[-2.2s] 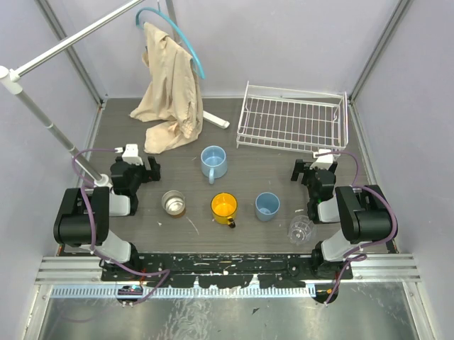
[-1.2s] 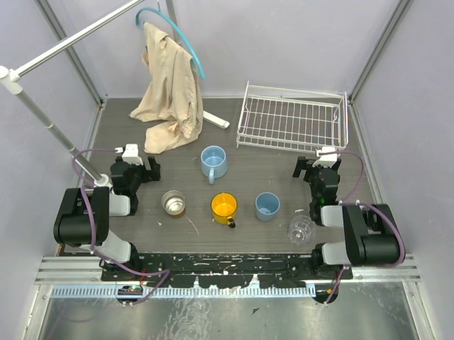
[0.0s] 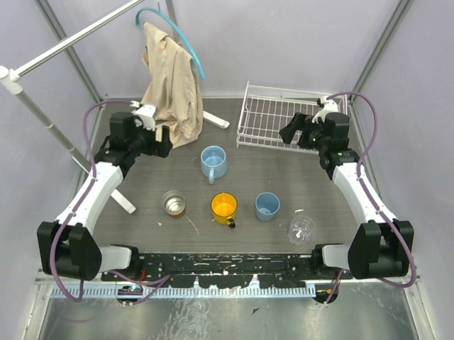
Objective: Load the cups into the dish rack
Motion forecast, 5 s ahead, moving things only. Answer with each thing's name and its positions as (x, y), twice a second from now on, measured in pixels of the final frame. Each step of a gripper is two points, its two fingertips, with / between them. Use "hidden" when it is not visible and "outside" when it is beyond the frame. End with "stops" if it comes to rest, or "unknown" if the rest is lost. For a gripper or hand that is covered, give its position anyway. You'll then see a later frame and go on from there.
light blue mug: (214, 163) (214, 163) (214, 163) (214, 163) (214, 165) (217, 157) (220, 124) (225, 113) stops
robot's left gripper: (150, 138)/(171, 144) (178, 140)/(197, 151) (192, 147)/(207, 154) (195, 154)/(209, 159) (203, 159)/(204, 159) (208, 160)/(209, 160) (205, 124)/(206, 123) (222, 115)/(222, 114) (220, 118)/(220, 117) stops
robot's right gripper: (281, 132)/(302, 135) (277, 129)/(296, 134) (277, 132)/(296, 137) (278, 133)/(297, 138) (276, 135)/(295, 140) (267, 141)/(281, 148) (253, 137)/(257, 145) (234, 135)/(232, 148) (228, 129)/(225, 139) (220, 129)/(218, 136) (218, 129)/(217, 131)

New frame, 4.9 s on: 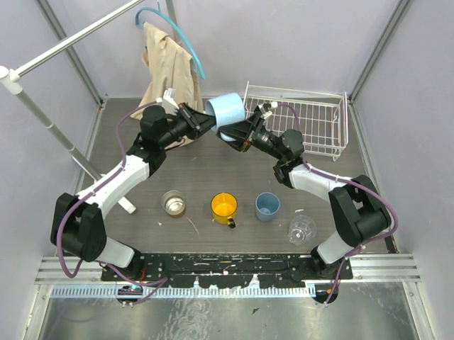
light blue mug: (226, 113) (224, 112) (243, 101) (265, 89) (272, 96) (284, 99) (302, 101) (320, 103) (330, 104) (332, 108) (335, 108)
robot's left gripper: (220, 120)/(220, 119) (219, 121)/(220, 120) (215, 129)/(224, 118) (201, 143)/(215, 133) (192, 146)/(210, 138) (190, 148)/(209, 142) (190, 154)/(209, 148) (191, 155)/(210, 149) (193, 157)/(211, 151) stops
robot's right gripper: (219, 128)/(217, 133) (218, 130)/(217, 133) (230, 129)/(230, 132) (257, 107)/(259, 109) (268, 115)/(272, 116) (280, 113)/(284, 115) (310, 115)/(314, 117) (316, 116)/(321, 118) (323, 116)/(327, 118) (325, 120)/(329, 122) (325, 122)/(329, 124)

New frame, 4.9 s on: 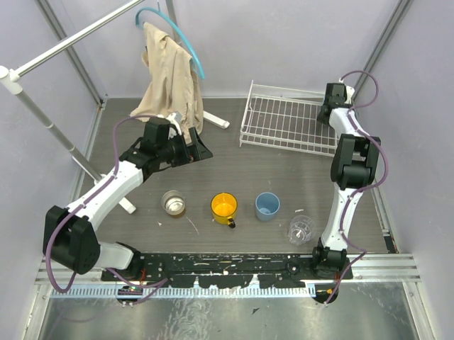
yellow mug: (224, 209) (224, 209) (224, 209) (224, 209) (224, 209) (224, 209) (225, 208) (228, 205) (222, 177) (211, 144) (216, 132)
robot's left gripper: (194, 159)/(212, 154) (191, 162)/(209, 157) (188, 165)/(208, 163) (189, 184)/(211, 186) (203, 191)/(220, 195) (207, 196)/(220, 200) (213, 198)/(220, 201) (218, 200)/(218, 200) (213, 181)/(213, 181) (199, 142)/(199, 142) (207, 128)/(207, 128)
robot's right gripper: (325, 122)/(329, 123) (322, 122)/(333, 128) (317, 120)/(331, 126) (320, 112)/(335, 119) (315, 121)/(329, 130) (311, 121)/(325, 130) (308, 121)/(322, 130) (305, 121)/(319, 129) (293, 115)/(305, 123) (263, 118)/(269, 127) (244, 135)/(244, 150)

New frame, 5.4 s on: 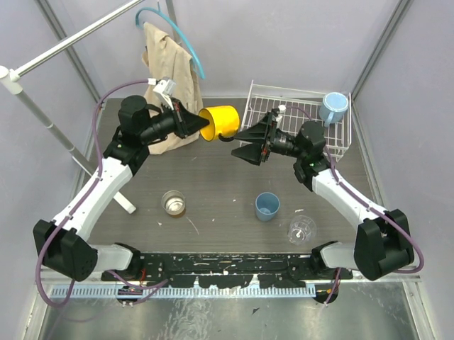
yellow mug: (219, 123) (220, 126) (221, 126) (220, 126) (218, 125) (237, 113) (273, 92) (293, 91) (301, 93) (305, 98) (309, 102)
robot's left gripper: (208, 121)/(208, 121) (212, 122)/(212, 122) (212, 125)/(212, 125) (210, 121)/(210, 121) (208, 122)/(210, 124) (198, 125)/(210, 131) (191, 140)/(207, 142) (191, 144)/(207, 145) (191, 148)/(207, 148) (192, 153)/(208, 152) (193, 155)/(209, 155)
robot's right gripper: (234, 136)/(232, 152) (229, 133)/(226, 147) (220, 136)/(218, 146) (216, 139)/(215, 142) (215, 138)/(214, 142) (227, 127)/(226, 131) (266, 100)/(267, 103) (286, 108)/(289, 110) (297, 106)/(300, 108) (303, 114)/(307, 115) (308, 115)/(312, 115)

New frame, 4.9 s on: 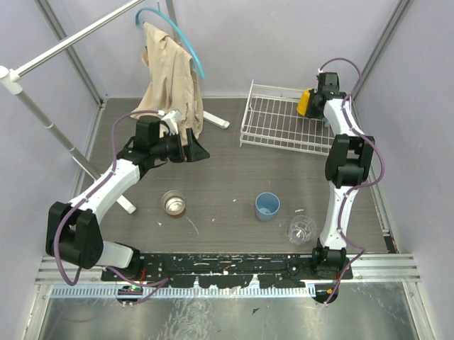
blue plastic tumbler: (267, 206) (267, 206) (267, 206) (267, 206) (267, 206) (267, 206) (267, 206) (267, 206) (267, 206) (266, 205) (257, 196)
robot's left gripper: (193, 155)/(209, 154) (194, 157)/(210, 156) (194, 158)/(210, 157) (194, 157)/(209, 156) (193, 158)/(209, 157) (207, 183)/(226, 187) (225, 184)/(247, 187) (242, 187)/(261, 190) (247, 195)/(263, 199) (250, 197)/(261, 200) (254, 201)/(254, 201)
robot's right gripper: (308, 115)/(312, 116) (308, 116)/(311, 117) (309, 117)/(315, 118) (305, 118)/(319, 120) (302, 114)/(316, 116) (308, 115)/(324, 120) (303, 126)/(318, 133) (304, 129)/(319, 135) (304, 134)/(319, 140) stops

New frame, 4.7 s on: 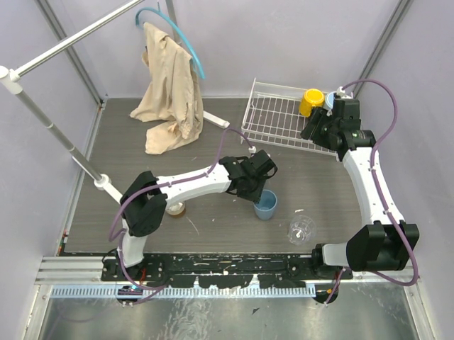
blue plastic tumbler: (265, 204) (250, 189) (236, 157) (229, 131) (226, 120) (226, 121) (225, 122) (228, 120) (234, 118) (256, 100) (270, 96)
robot's left gripper: (251, 199)/(258, 201) (246, 193)/(246, 194) (228, 147)/(228, 147) (218, 126)/(219, 126) (220, 124)/(220, 124) (220, 125)/(220, 125) (220, 126)/(220, 126) (220, 126)/(220, 126) (216, 134)/(218, 127) (201, 138)/(205, 129) (189, 139)/(199, 133)
robot's right gripper: (303, 134)/(318, 140) (296, 131)/(310, 137) (269, 119)/(279, 125) (253, 121)/(256, 132) (244, 116)/(240, 130) (240, 115)/(236, 129) (236, 113)/(232, 126) (235, 115)/(232, 126) (239, 114)/(236, 126) (265, 91)/(267, 102) (278, 87)/(290, 96)

